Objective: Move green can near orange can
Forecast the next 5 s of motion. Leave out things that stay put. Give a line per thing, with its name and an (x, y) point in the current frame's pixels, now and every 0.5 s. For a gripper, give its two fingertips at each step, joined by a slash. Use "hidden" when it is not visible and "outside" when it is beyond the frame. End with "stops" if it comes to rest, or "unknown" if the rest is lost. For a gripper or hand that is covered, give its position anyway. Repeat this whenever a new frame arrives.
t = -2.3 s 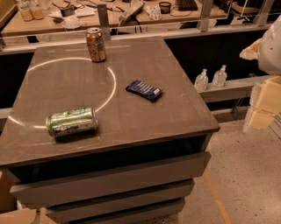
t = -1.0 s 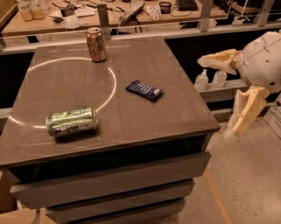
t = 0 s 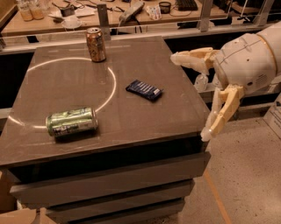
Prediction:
green can: (72, 122) (72, 122) (72, 122) (72, 122) (72, 122) (72, 122) (72, 122) (72, 121) (75, 120) (89, 99) (103, 78)
robot gripper: (172, 58)/(204, 138) (160, 62)/(181, 138) (145, 67)/(155, 133) (129, 69)/(134, 131) (115, 72)/(116, 131) (102, 76)/(100, 135) (92, 84)/(89, 140) (86, 94)/(83, 137) (81, 104)/(81, 127) (100, 86)/(94, 107) (115, 66)/(106, 86)

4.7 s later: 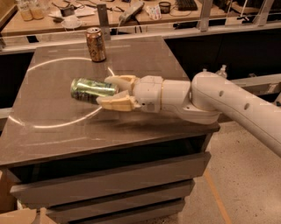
green can: (94, 92) (108, 71) (123, 64) (131, 64) (133, 60) (129, 56) (125, 56) (121, 56) (119, 56) (118, 58) (118, 60)
robot gripper: (106, 80)/(98, 100) (120, 59)/(110, 79) (134, 53)/(124, 70) (141, 54)/(132, 68) (144, 51)/(135, 64) (139, 46)/(131, 59) (134, 45)/(126, 57) (130, 47)/(122, 58) (127, 47)/(119, 59) (130, 46)/(117, 63) (134, 46)/(115, 68)

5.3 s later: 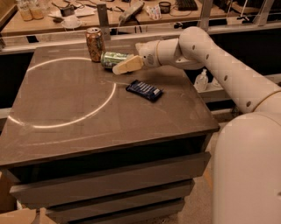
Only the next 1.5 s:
robot gripper: (136, 45)/(114, 71) (141, 46)/(119, 73) (145, 46)/(123, 74) (148, 46)/(126, 75)

